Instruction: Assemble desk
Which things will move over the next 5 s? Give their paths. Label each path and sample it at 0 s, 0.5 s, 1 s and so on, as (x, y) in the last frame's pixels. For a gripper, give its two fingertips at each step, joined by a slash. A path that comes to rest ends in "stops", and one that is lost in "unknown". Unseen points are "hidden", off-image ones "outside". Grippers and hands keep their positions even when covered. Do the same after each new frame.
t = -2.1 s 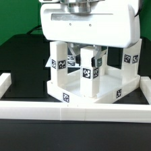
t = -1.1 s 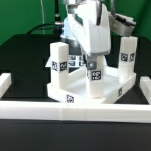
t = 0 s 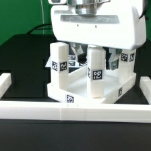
white desk leg: (96, 73) (96, 73) (96, 73) (95, 73) (94, 73) (96, 73) (99, 74) (101, 74) stops
white desk top: (92, 85) (92, 85) (92, 85) (92, 85) (92, 85) (92, 85) (94, 85) (97, 85) stops
gripper: (84, 63)/(109, 68) (81, 65)/(112, 67) (78, 66)/(110, 65) (86, 66)/(101, 66) (87, 66)/(101, 66) (90, 65)/(103, 67) (95, 65)/(103, 69) (98, 65)/(102, 69) (95, 63)/(107, 72) (88, 64)/(114, 69) (84, 66)/(116, 67)

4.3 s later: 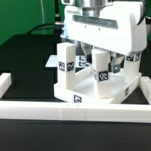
white desk leg: (102, 74) (102, 74) (102, 74) (101, 74) (99, 73) (99, 74) (102, 75) (105, 75) (107, 75) stops
gripper: (92, 63)/(113, 71) (86, 65)/(116, 68) (84, 67)/(116, 66) (85, 67)/(113, 65) (91, 67)/(106, 66) (94, 66)/(108, 67) (96, 66)/(107, 69) (102, 65)/(109, 70) (101, 64)/(112, 72) (95, 64)/(120, 70) (92, 65)/(123, 68)

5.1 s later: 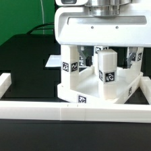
white desk leg: (108, 75) (107, 75) (106, 75) (105, 75) (104, 75) (106, 75) stops
gripper: (91, 66)/(123, 67) (90, 68)/(122, 66) (99, 67)/(113, 66) (98, 66)/(113, 67) (98, 65)/(110, 68) (102, 65)/(109, 69) (101, 63)/(113, 72) (98, 64)/(124, 71) (94, 66)/(125, 68) (93, 67)/(125, 67) (99, 68)/(114, 66)

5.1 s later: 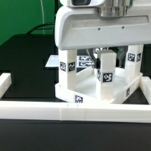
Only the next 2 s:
white desk leg: (106, 75) (107, 75) (106, 75) (105, 75) (102, 75)
gripper: (100, 68)/(113, 66) (100, 67)/(114, 67) (100, 67)/(114, 68) (101, 66)/(113, 69) (98, 64)/(108, 68)

